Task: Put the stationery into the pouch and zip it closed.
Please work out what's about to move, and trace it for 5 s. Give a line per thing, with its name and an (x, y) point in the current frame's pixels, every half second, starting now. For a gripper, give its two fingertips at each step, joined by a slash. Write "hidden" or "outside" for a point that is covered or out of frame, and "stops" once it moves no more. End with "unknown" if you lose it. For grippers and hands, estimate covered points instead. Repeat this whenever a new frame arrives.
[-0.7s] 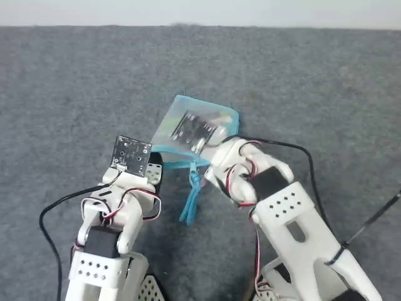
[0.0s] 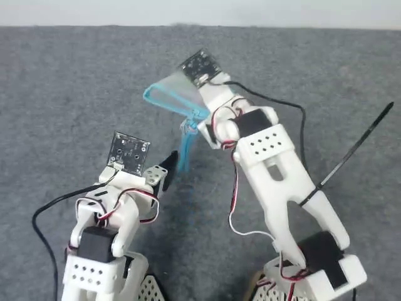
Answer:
blue-edged mesh zipper pouch: (190, 103) (194, 111) (197, 120) (206, 123) (222, 122) (234, 118) (237, 115) (228, 122) (233, 117) (234, 115) (235, 120)
left gripper: (139, 144)/(176, 151) (144, 147)/(167, 151) (148, 149)/(159, 152) (138, 149)/(143, 150) (124, 149)/(129, 149) (126, 152)/(143, 156) (137, 155)/(171, 166) (144, 155)/(179, 169) (136, 156)/(171, 165) (154, 163)/(184, 184) (173, 160)/(203, 183)
right gripper: (199, 105)/(195, 108) (203, 117)/(199, 120) (207, 129)/(203, 132) (219, 135)/(216, 138) (240, 134)/(236, 137) (246, 132)/(242, 135) (238, 132)/(235, 135) (225, 135)/(221, 138) (236, 126)/(232, 129) (239, 118)/(236, 121) (236, 128)/(232, 131)

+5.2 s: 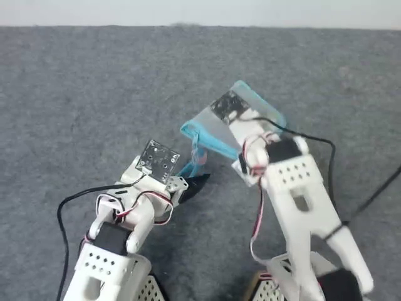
blue-edged mesh zipper pouch: (235, 123) (226, 144) (233, 141) (240, 139) (245, 141) (242, 152) stops
left gripper: (177, 155)/(210, 174) (176, 156)/(197, 169) (171, 154)/(196, 169) (165, 153)/(195, 168) (165, 154)/(199, 174) (140, 151)/(180, 167) (127, 147)/(170, 157) (132, 167)/(159, 176) (137, 178)/(142, 179) stops
right gripper: (233, 135)/(229, 139) (222, 159)/(218, 162) (227, 156)/(223, 159) (231, 153)/(228, 156) (228, 159)/(224, 162) (228, 161)/(218, 169) (268, 161)/(257, 169) (268, 179)/(262, 183) (280, 185)/(276, 187) stops

